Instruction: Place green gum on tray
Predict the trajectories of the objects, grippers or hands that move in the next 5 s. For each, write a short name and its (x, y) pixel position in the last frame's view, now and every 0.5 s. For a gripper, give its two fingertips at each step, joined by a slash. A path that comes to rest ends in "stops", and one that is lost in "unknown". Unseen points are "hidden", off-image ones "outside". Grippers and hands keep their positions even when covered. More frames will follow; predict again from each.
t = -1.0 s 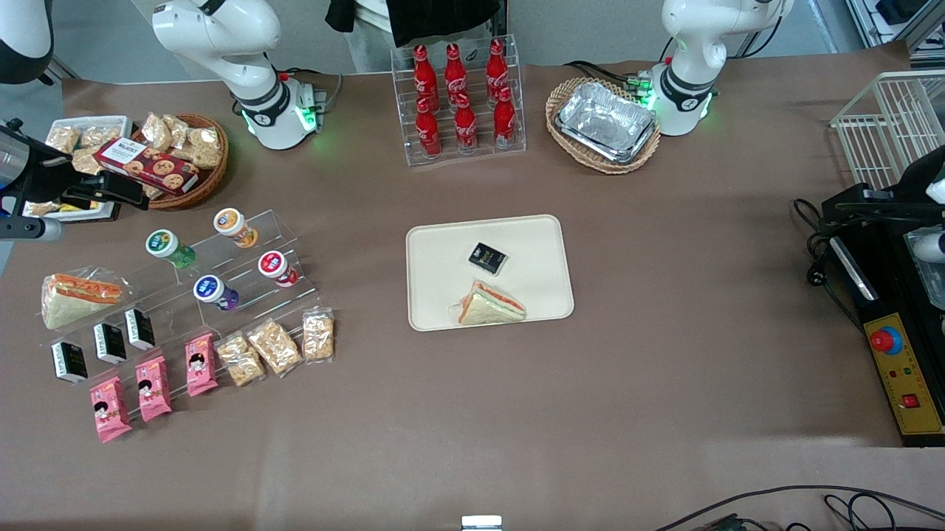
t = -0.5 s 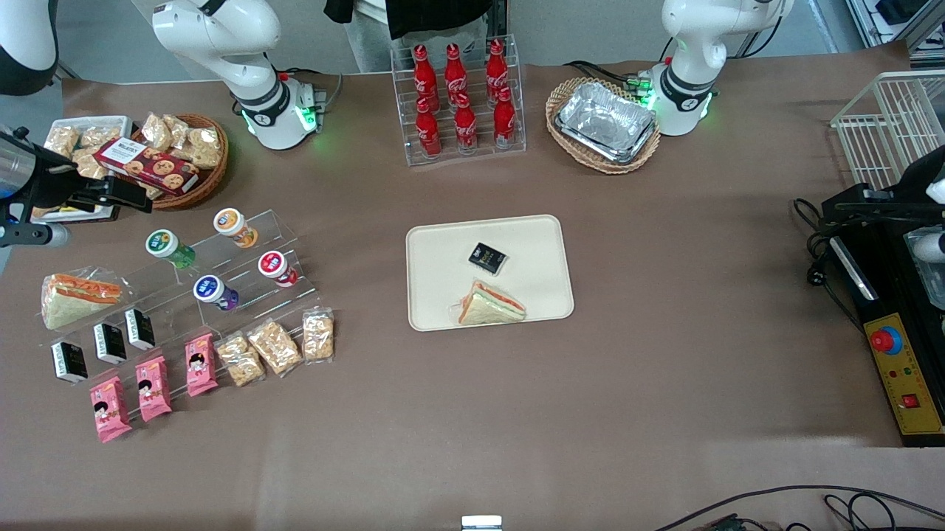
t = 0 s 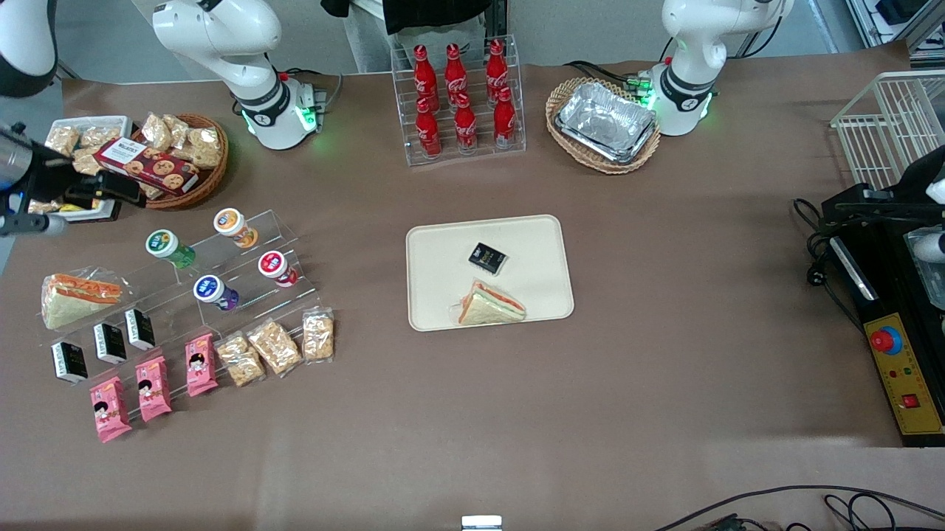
green gum bottle: (170, 248) (170, 248) (170, 248) (170, 248) (170, 248) (170, 248) (170, 248) (191, 228) (212, 208) (234, 189) (367, 206)
gripper: (95, 204)/(144, 202) (90, 185)/(135, 183) (109, 210)/(153, 208) (130, 233)/(172, 232) (138, 242)/(178, 241) (146, 246)/(184, 245) (156, 248)/(181, 247) (121, 234)/(148, 234) (90, 196)/(121, 195) (218, 178)/(249, 181) (359, 189)/(387, 194)

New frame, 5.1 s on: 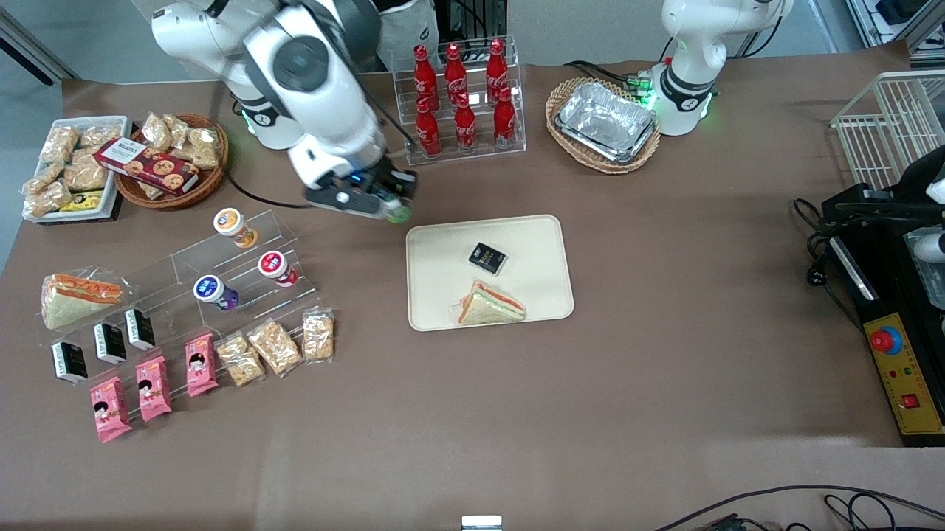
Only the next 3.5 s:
green gum bottle: (394, 209) (438, 224) (442, 238) (437, 244) (433, 247) stops
gripper: (378, 195)/(406, 201) (424, 227)/(448, 232) (429, 240)/(452, 245) (423, 247)/(445, 252) (415, 244)/(451, 252) (368, 228)/(409, 237) (206, 236)/(252, 241) (78, 243)/(125, 247)

